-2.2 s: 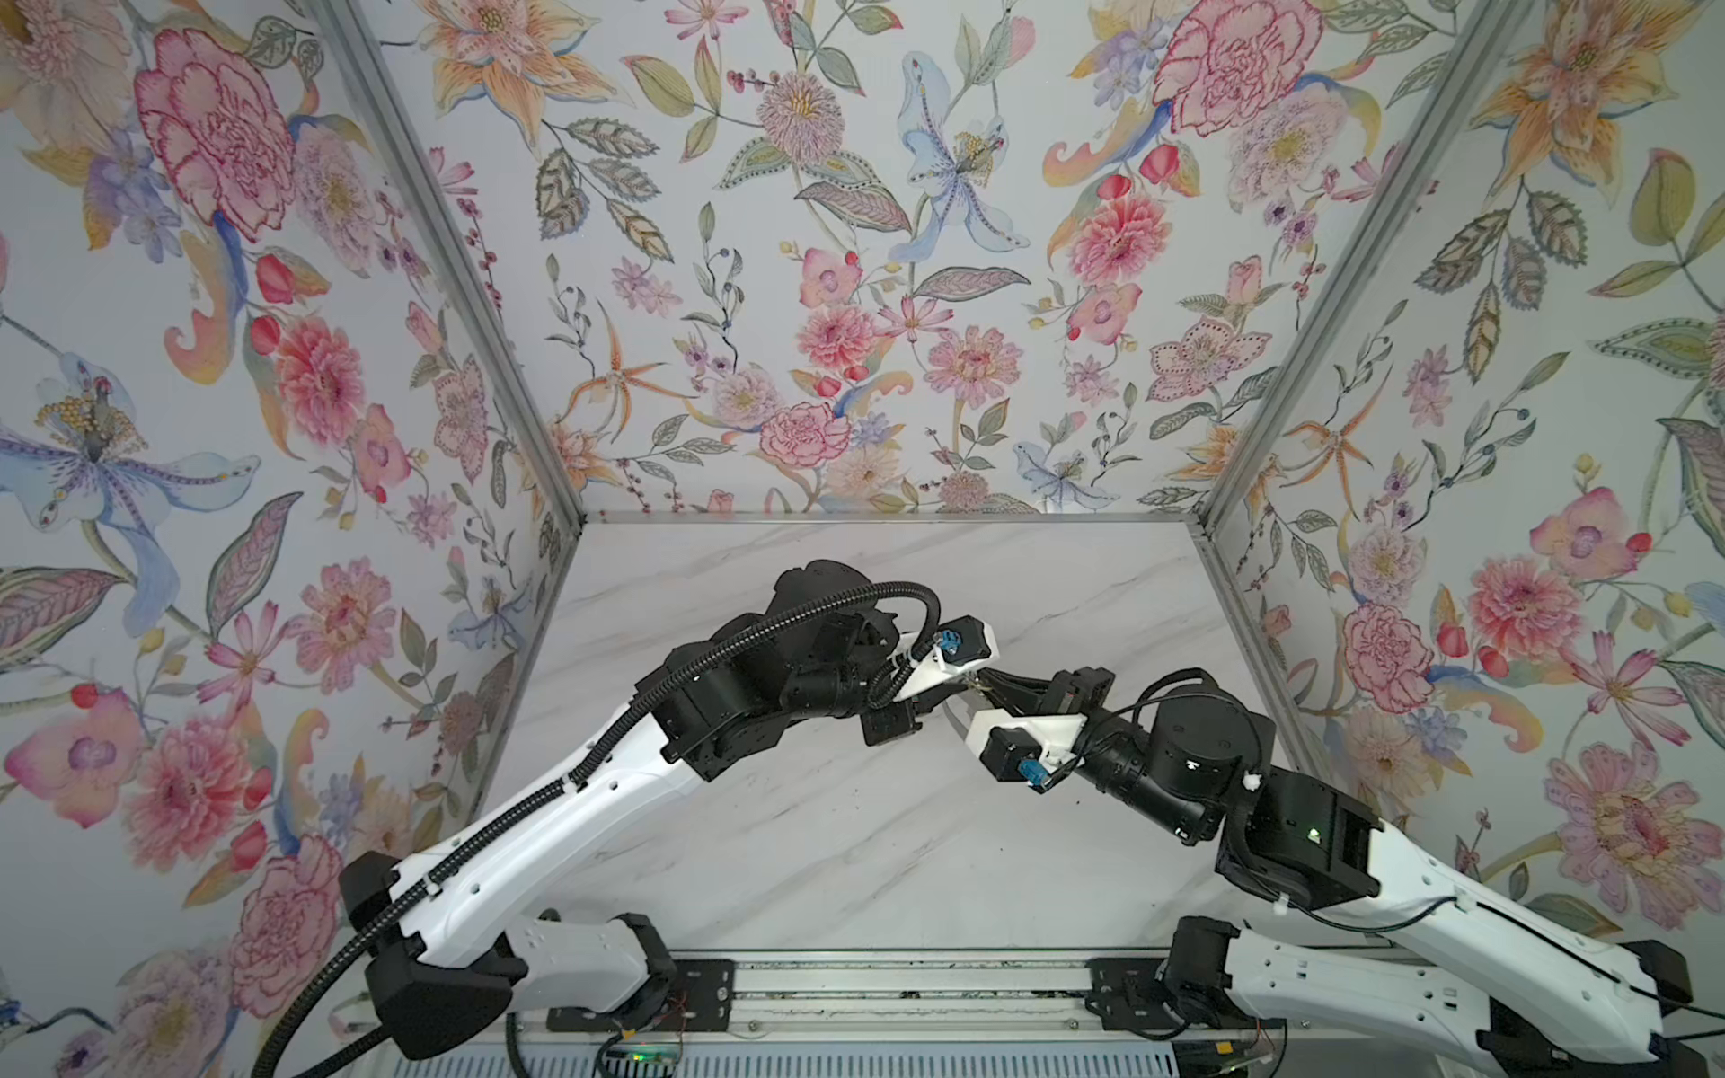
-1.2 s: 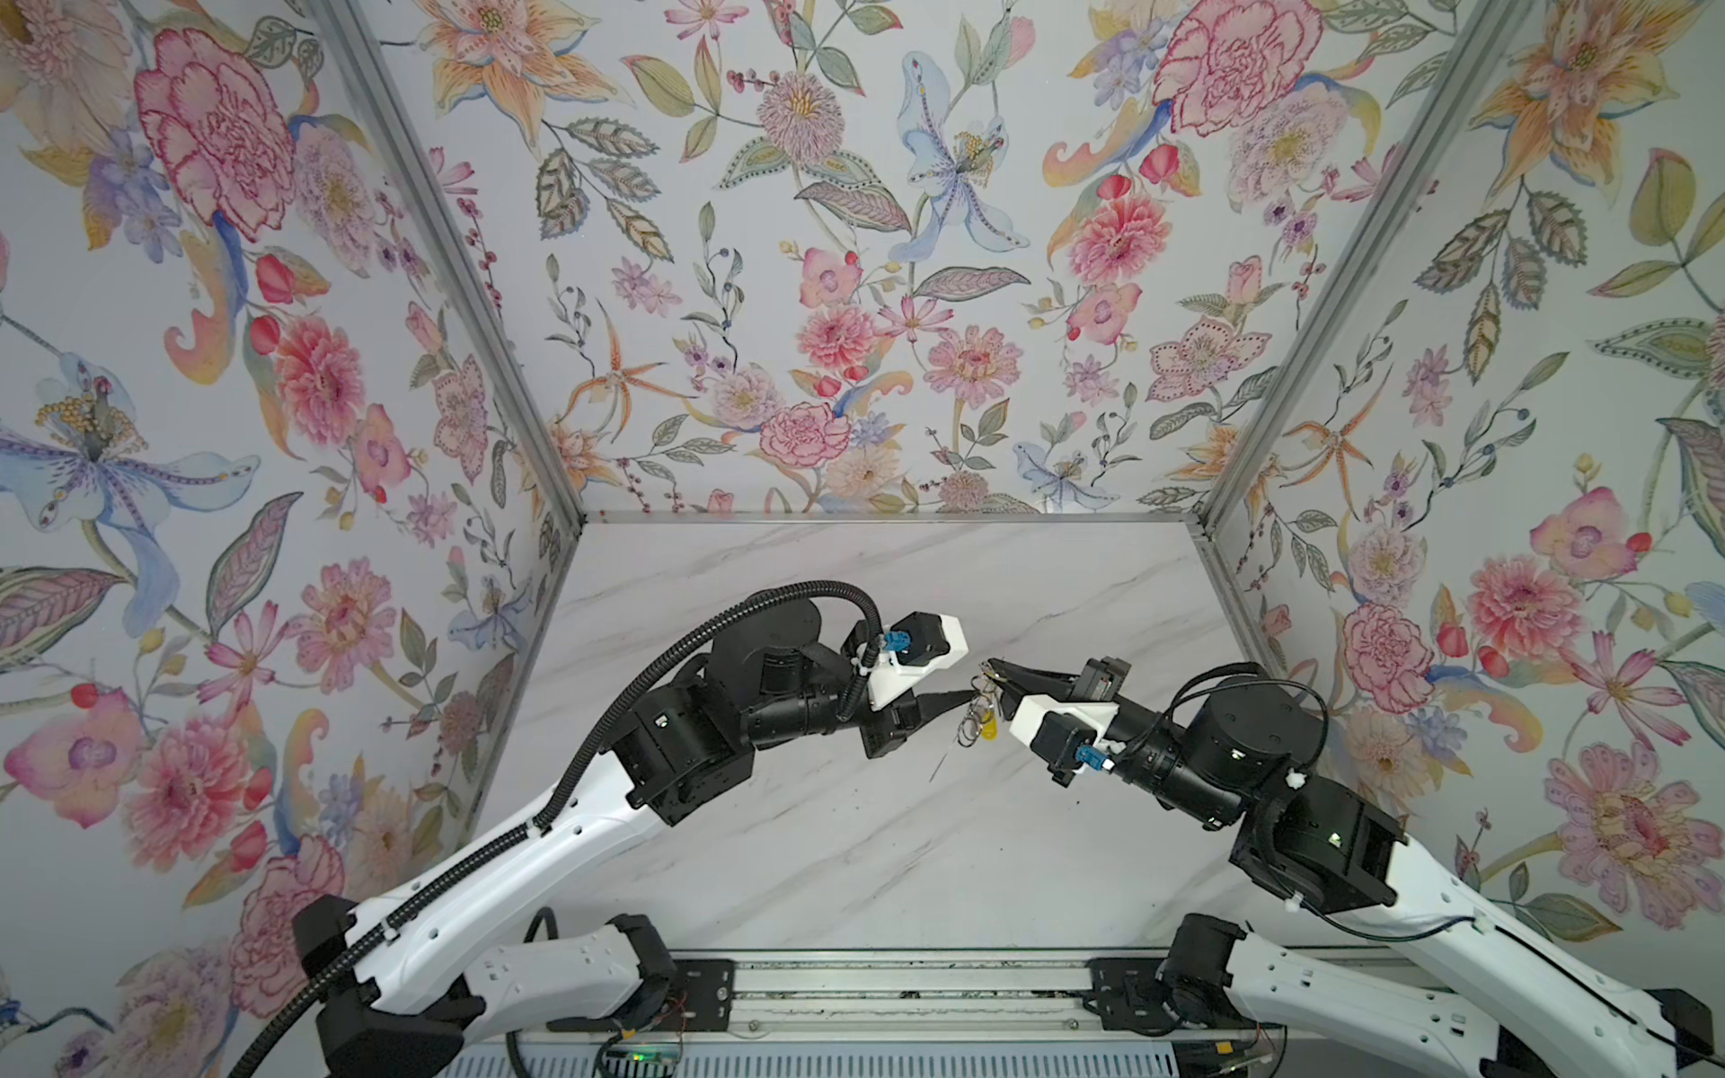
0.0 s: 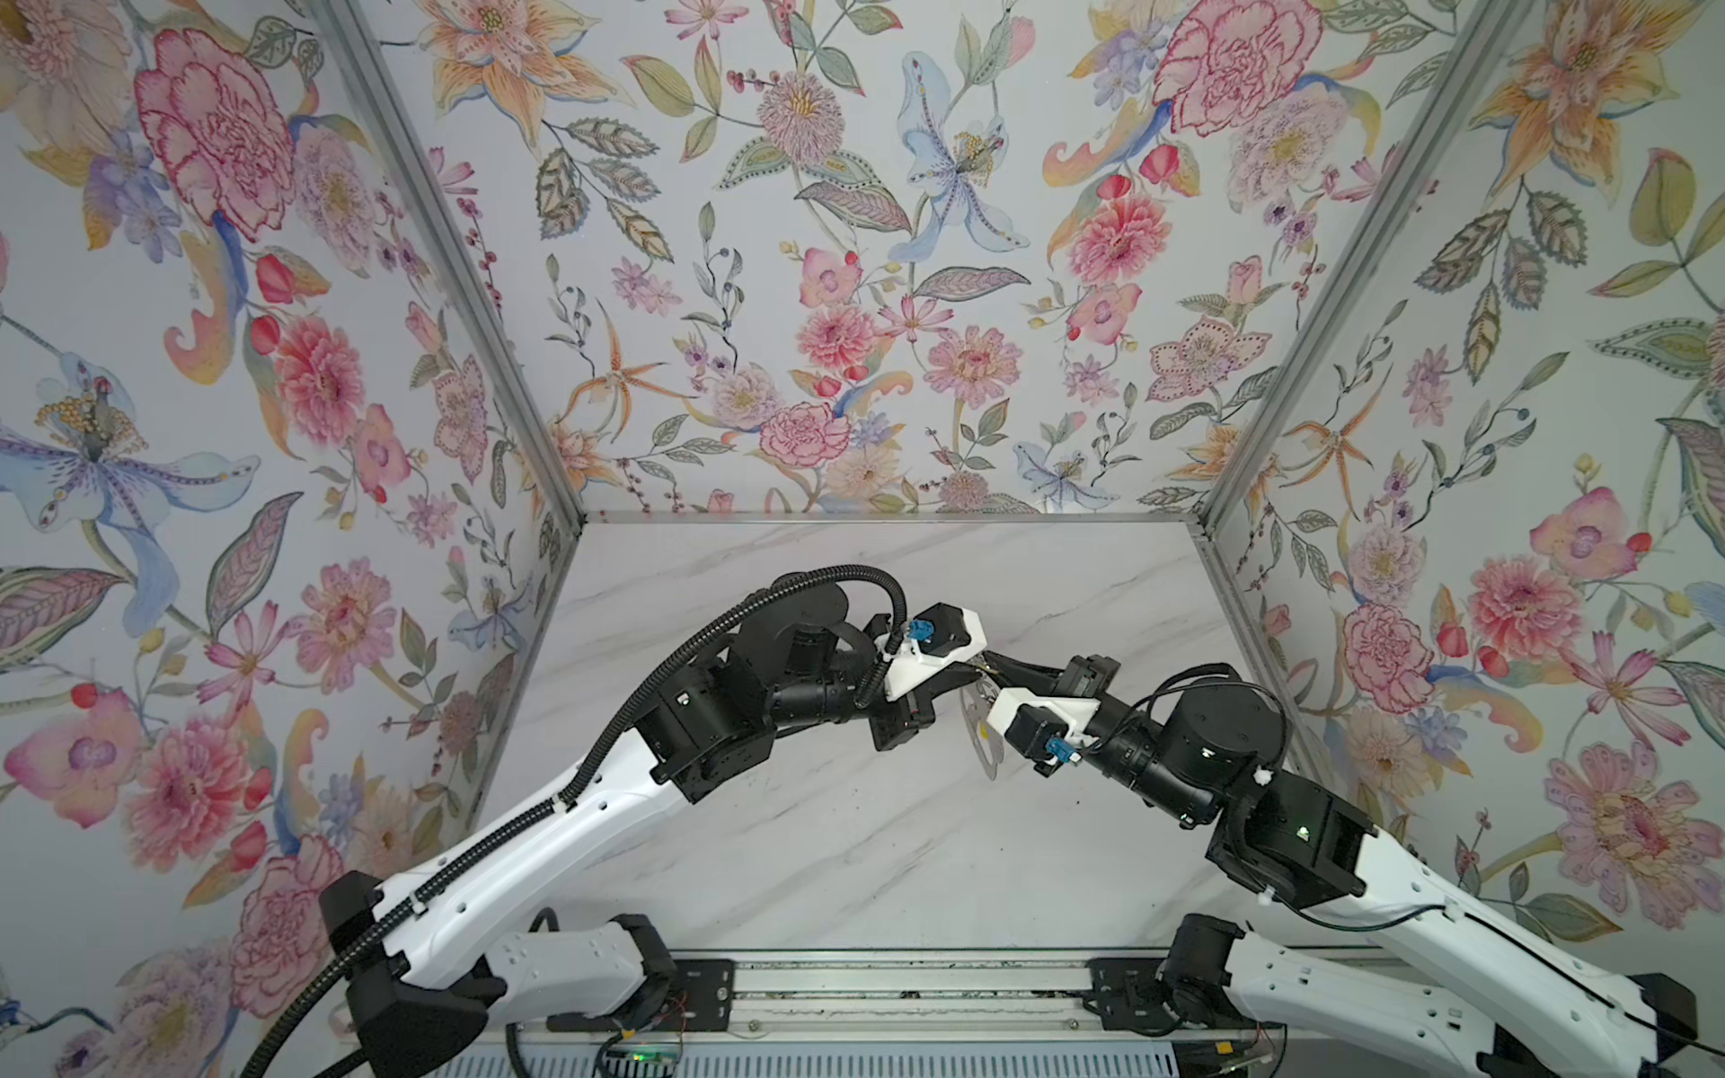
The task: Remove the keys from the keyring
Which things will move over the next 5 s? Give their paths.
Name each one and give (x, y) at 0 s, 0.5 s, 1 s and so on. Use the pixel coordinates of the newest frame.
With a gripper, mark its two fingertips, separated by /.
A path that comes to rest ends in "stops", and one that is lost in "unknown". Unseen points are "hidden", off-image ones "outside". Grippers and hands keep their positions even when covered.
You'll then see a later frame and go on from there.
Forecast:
flat metal keyring holder: (981, 720) (974, 715) (982, 714) (995, 698) (988, 708) (991, 702) (989, 695) (962, 664) (963, 662) (971, 665) (951, 664)
yellow-headed key: (981, 663) (974, 656) (997, 655) (1019, 642) (1008, 644) (1006, 642) (995, 647) stops
yellow-headed key: hidden hidden (968, 711) (997, 686) (975, 701) (970, 693) hidden (938, 598) (947, 611) hidden hidden
robot's left gripper: (977, 675)/(977, 675) (964, 657)/(972, 681) (950, 644)/(968, 682) (972, 650)/(983, 675) (987, 653)/(992, 665) (989, 658)/(990, 658) (975, 653)/(975, 653) (960, 634)/(960, 634) stops
robot's right gripper: (979, 662)/(980, 661) (971, 654)/(971, 653) (998, 658)/(998, 657) (1011, 644)/(1012, 643) (995, 648)/(996, 647) (996, 647)/(996, 645) (988, 650)/(989, 650) (983, 649)/(984, 648) (989, 644)/(990, 644) (984, 633)/(985, 632) (978, 649)/(979, 649)

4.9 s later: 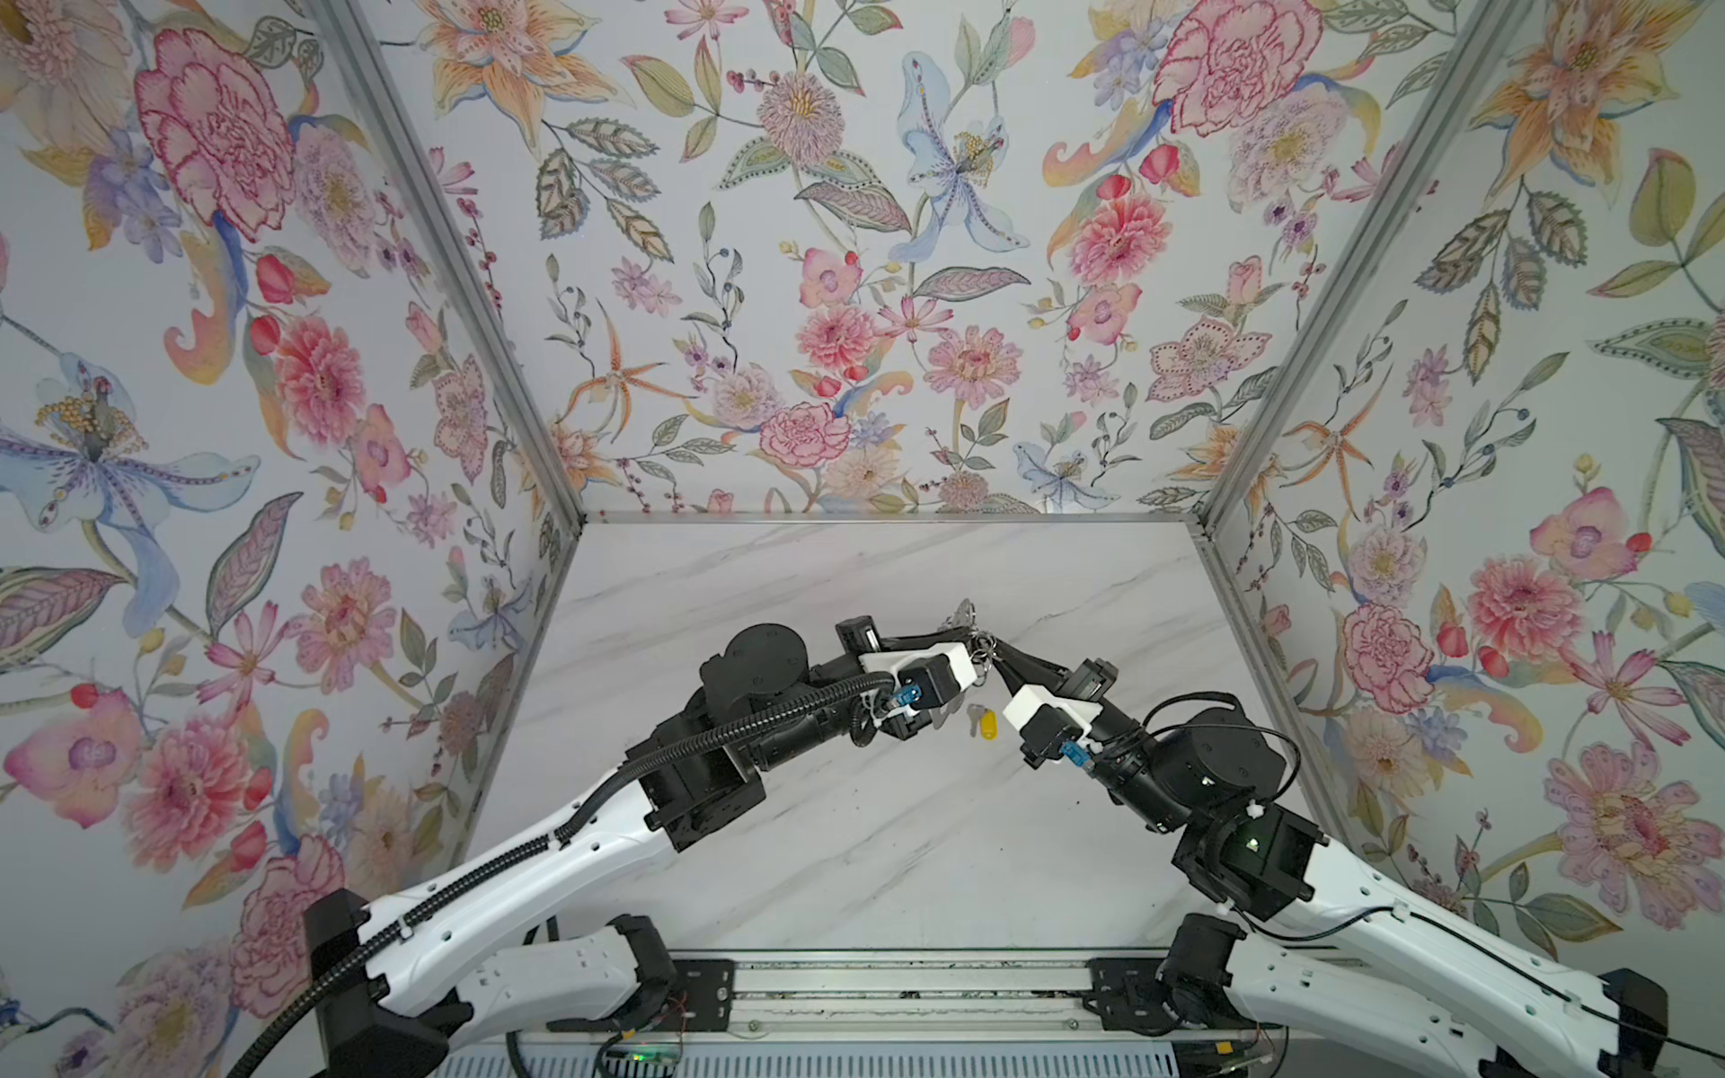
flat metal keyring holder: (952, 663) (949, 666) (960, 676) (951, 702) (962, 706) (973, 722) (976, 708) (974, 699) stops
robot's left gripper: (964, 628)/(964, 628) (962, 631)/(962, 631) (962, 647)/(962, 647) (954, 675)/(954, 675) (962, 653)/(965, 676) (948, 643)/(955, 688) (923, 638)/(938, 684) (946, 650)/(959, 681) (962, 656)/(966, 667) (962, 659)/(962, 659) (962, 653)/(962, 653)
robot's right gripper: (983, 647)/(983, 646) (972, 650)/(973, 649) (968, 657)/(969, 656) (956, 685)/(957, 684) (970, 683)/(971, 682) (977, 668)/(977, 667) (977, 652)/(978, 651) stops

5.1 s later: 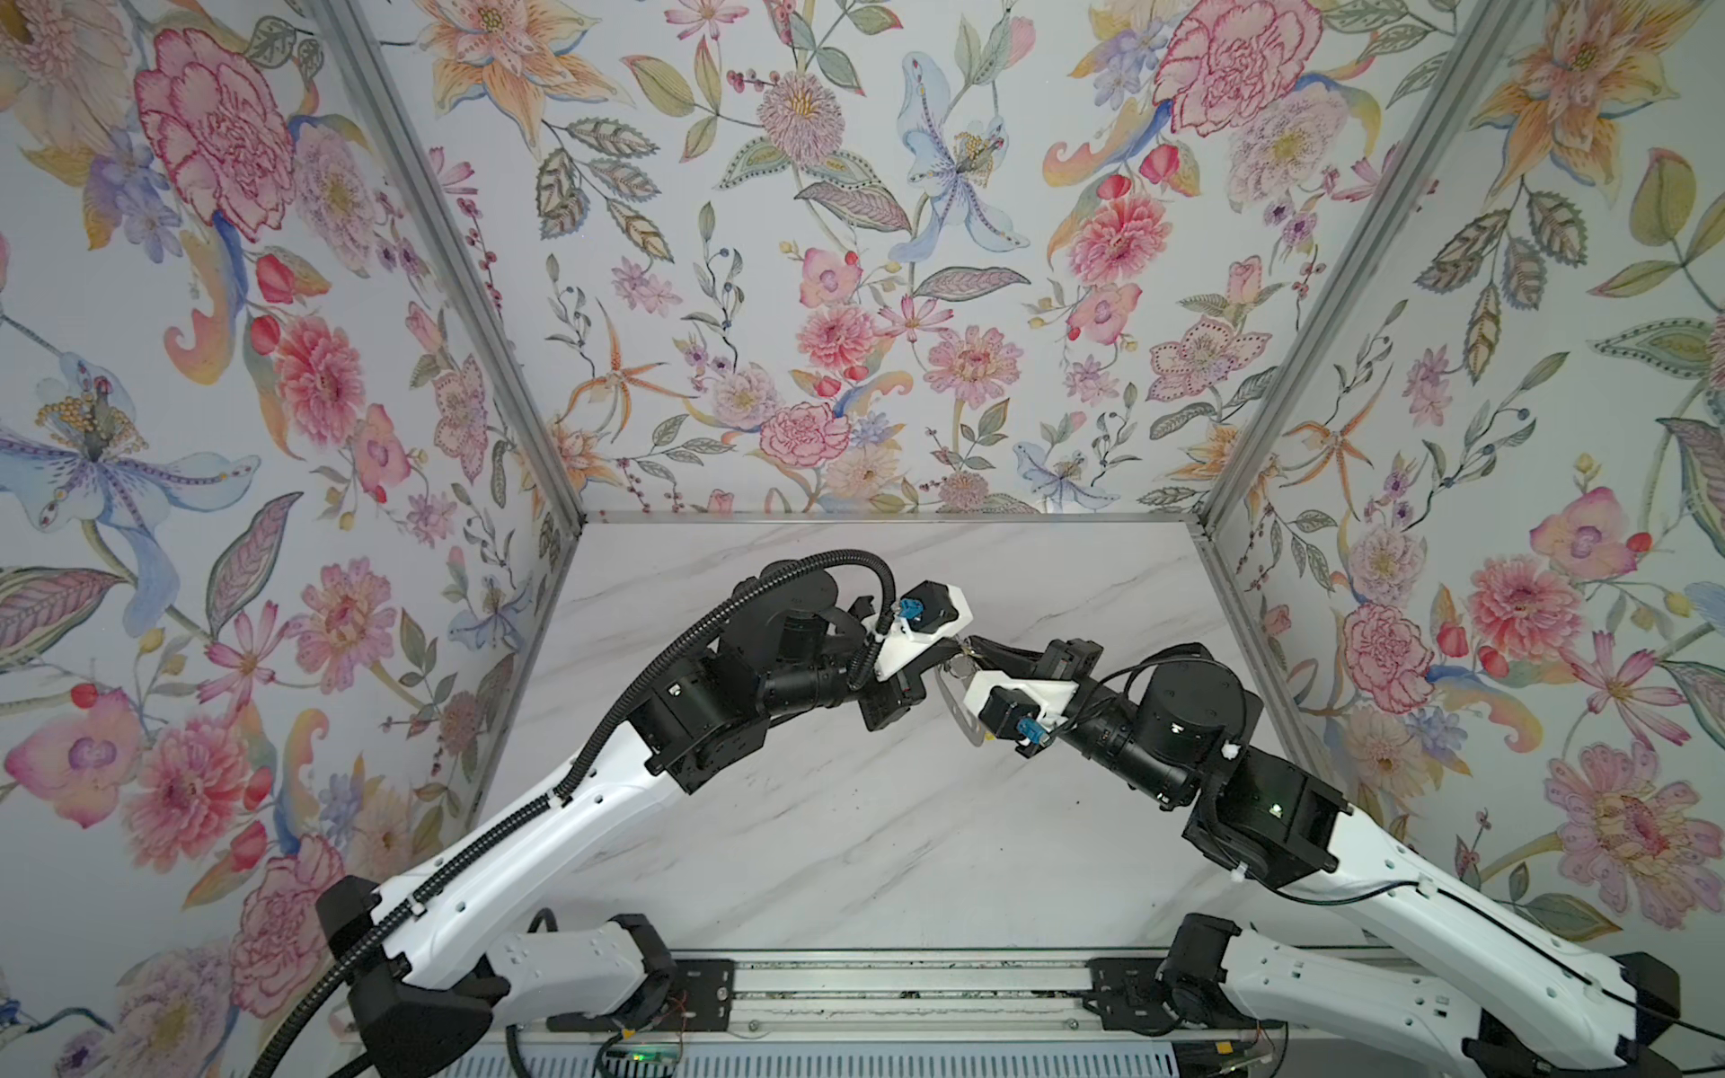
flat metal keyring holder: (960, 693) (944, 690) (947, 686) (954, 687) (957, 685) (960, 685) (959, 683) (952, 681) (941, 689) (926, 696) (928, 706)
robot's left gripper: (961, 651)/(961, 652) (945, 651)/(945, 653) (938, 628)/(952, 674) (928, 649)/(944, 678) (932, 632)/(944, 651) (942, 640)/(949, 651) (943, 639)/(950, 651) (947, 641)/(947, 641) (945, 646)/(945, 646) (916, 683)/(916, 683) (921, 685)/(921, 692)
robot's right gripper: (964, 648)/(964, 647) (948, 649)/(948, 648) (963, 644)/(963, 643) (957, 634)/(958, 633) (954, 629)/(955, 628) (953, 630)/(953, 629) (949, 636)/(950, 635) (951, 644)/(952, 643) (948, 648)/(948, 647) (926, 674)/(926, 673) (930, 676)/(931, 675)

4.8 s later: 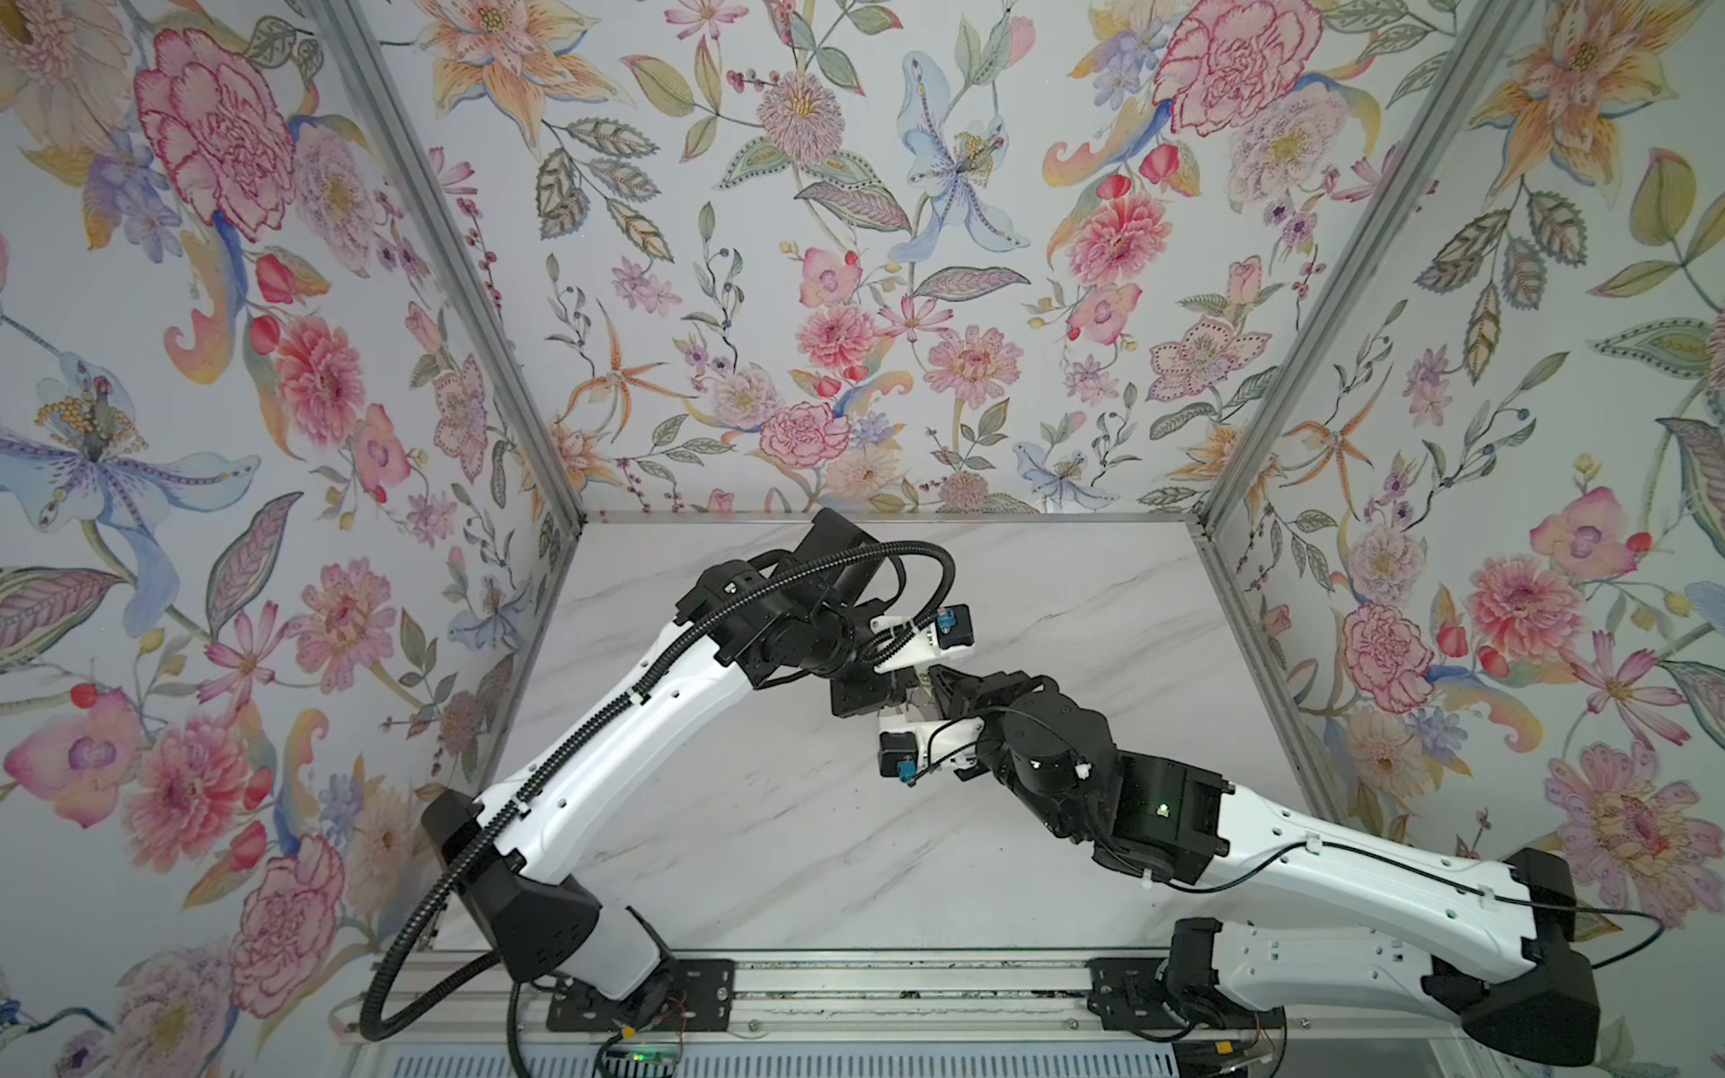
yellow-headed key: hidden hidden (946, 703) (916, 682) (906, 694) (921, 688) hidden hidden (935, 676) (953, 689) (977, 694)
robot's left gripper: (917, 685)/(917, 685) (929, 659)/(933, 686) (898, 627)/(910, 670) (901, 637)/(914, 669) (926, 646)/(933, 667) (933, 656)/(935, 661) (932, 663)/(932, 663) (928, 662)/(928, 663) (906, 620)/(922, 656) (918, 620)/(934, 645) (940, 638)/(947, 653)
robot's right gripper: (927, 674)/(927, 673) (927, 662)/(928, 661) (930, 657)/(930, 656) (933, 648)/(934, 647) (933, 644)/(933, 643) (936, 645)/(936, 644) (939, 649)/(939, 649) (926, 648)/(926, 647) (947, 639)/(948, 638) stops

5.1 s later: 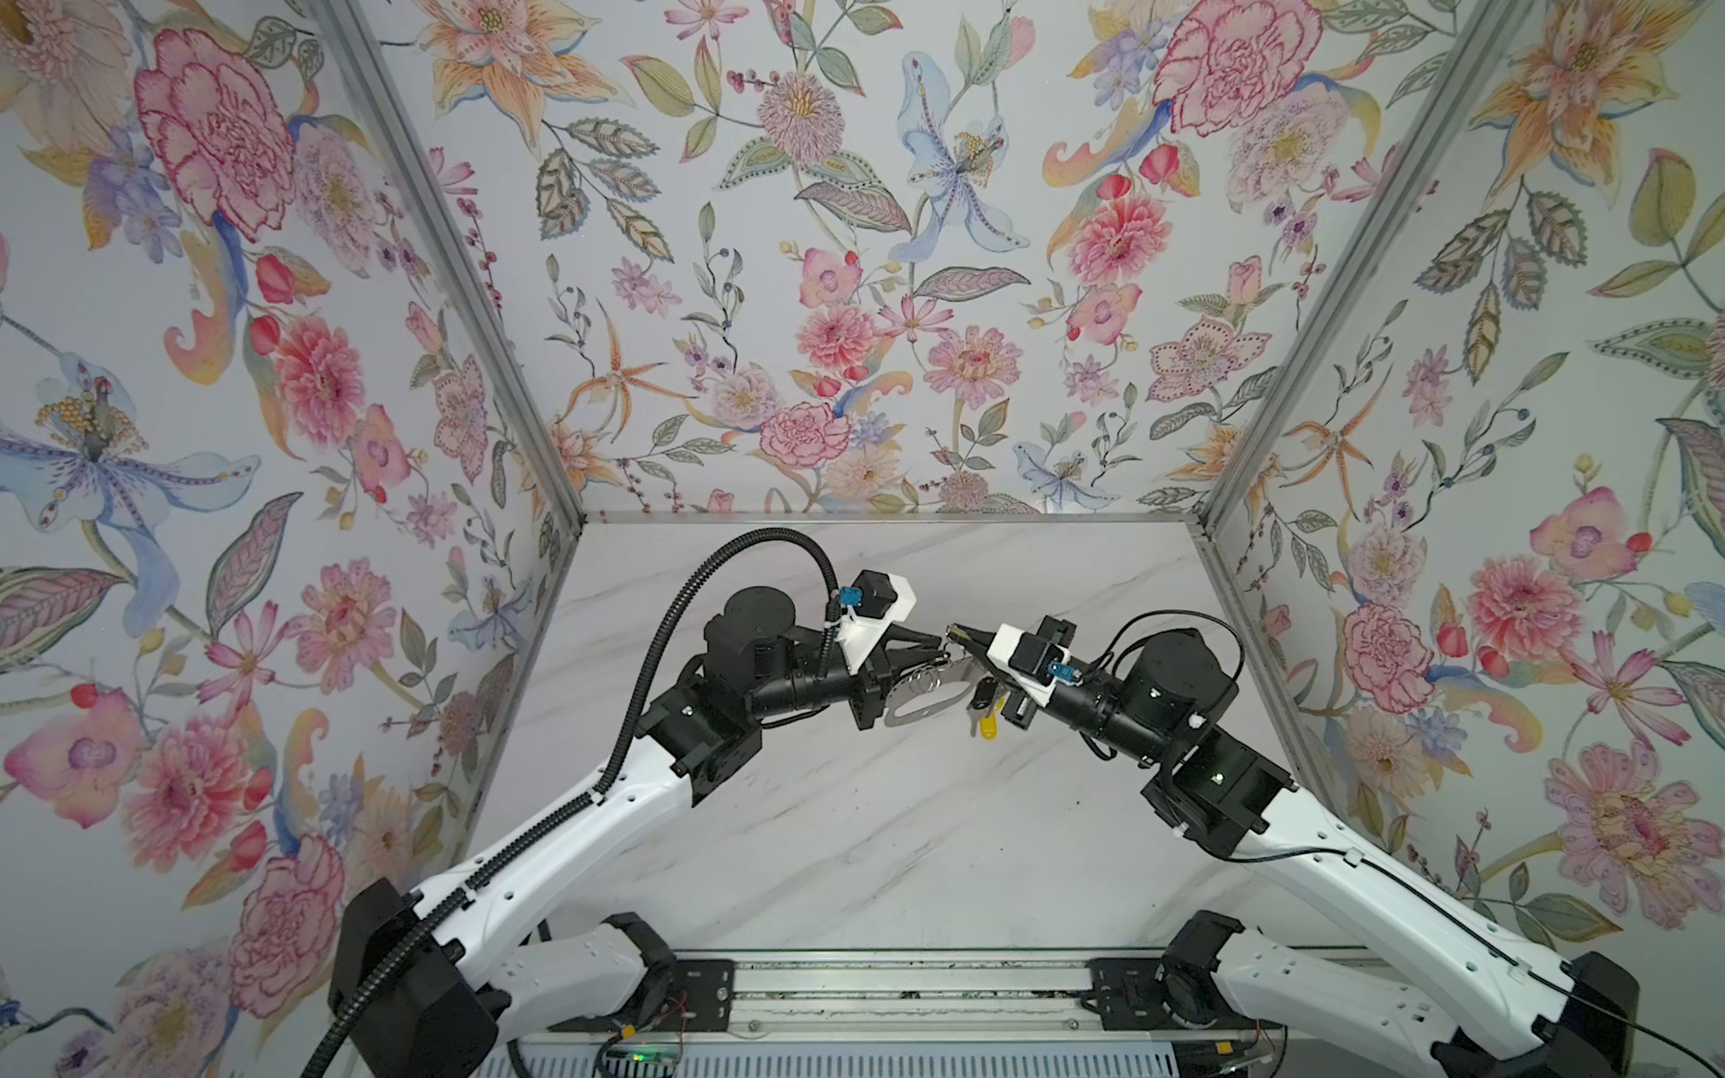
yellow-headed key: (981, 693) hidden (954, 679) (959, 690) hidden (954, 687) (952, 686) (938, 676) hidden hidden (989, 690)
robot's left gripper: (942, 645)/(949, 658) (944, 653)/(948, 665) (940, 650)/(947, 665) (942, 645)/(952, 667) (946, 647)/(952, 660) (948, 655)/(951, 664) (945, 664)/(945, 664) (939, 655)/(939, 655) (925, 634)/(937, 663) (907, 624)/(927, 658) (942, 633)/(954, 661)

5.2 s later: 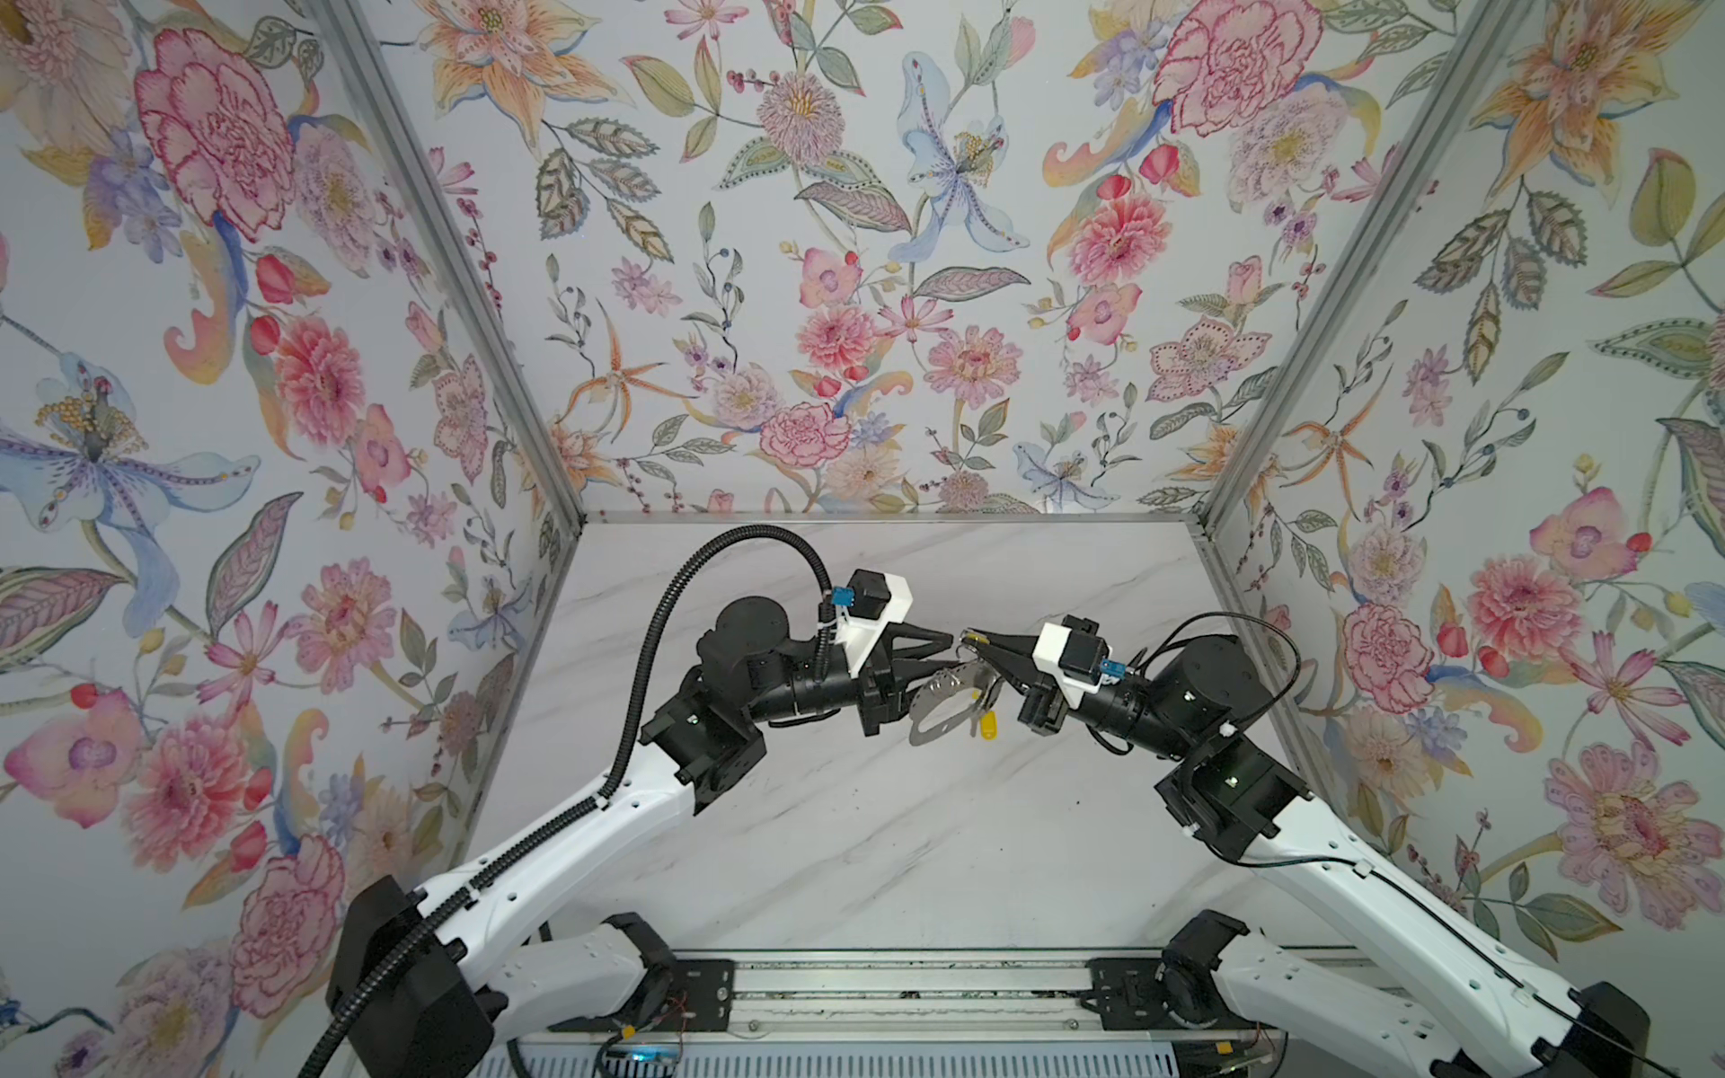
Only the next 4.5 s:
yellow-headed key: (973, 639) (972, 640) (970, 641) (951, 643) stops
yellow-headed key: (989, 690) (964, 690) (933, 693) hidden hidden (927, 686) (932, 693) (956, 693) hidden hidden
robot's left gripper: (954, 643)/(964, 669) (962, 653)/(966, 665) (958, 660)/(958, 661) (954, 649)/(954, 649) (929, 660)/(932, 667) (910, 624)/(928, 662) (927, 645)/(939, 670) (932, 651)/(940, 672) stops
robot's right gripper: (963, 641)/(964, 640) (963, 642)/(963, 641) (962, 645)/(962, 644) (948, 636)/(949, 635) (927, 646)/(927, 645) (938, 649)/(938, 648) stops

